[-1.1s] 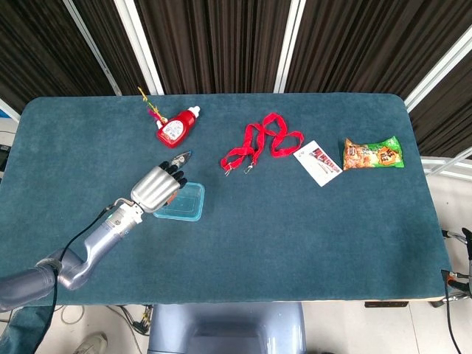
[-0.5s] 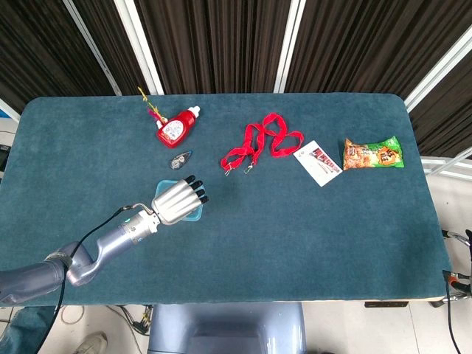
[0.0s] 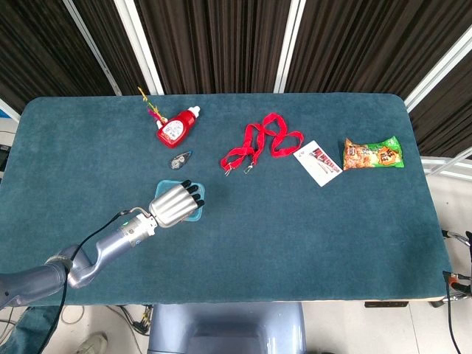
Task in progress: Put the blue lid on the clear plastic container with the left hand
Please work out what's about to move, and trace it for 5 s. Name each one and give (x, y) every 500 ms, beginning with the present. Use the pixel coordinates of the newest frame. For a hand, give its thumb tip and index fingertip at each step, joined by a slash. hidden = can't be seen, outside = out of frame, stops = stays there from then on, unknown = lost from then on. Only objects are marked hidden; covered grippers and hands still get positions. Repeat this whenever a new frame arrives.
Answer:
left robot hand: (190, 211)/(204, 203) (188, 217)/(201, 207) (188, 218)/(202, 209) (188, 219)/(201, 210) (188, 219)/(201, 211) (188, 220)/(202, 212) (190, 221)/(203, 215) (190, 222)/(204, 216) (189, 222)/(203, 215) (185, 218)/(199, 209) (180, 201)/(195, 187)

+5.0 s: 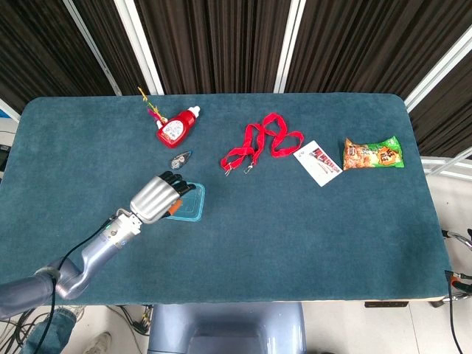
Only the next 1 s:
left robot hand: (180, 201)/(195, 187) (101, 219)/(106, 186) (63, 240)/(58, 201)
right robot hand: (451, 277)/(468, 229) (435, 267)/(448, 223) (417, 262)/(428, 217)

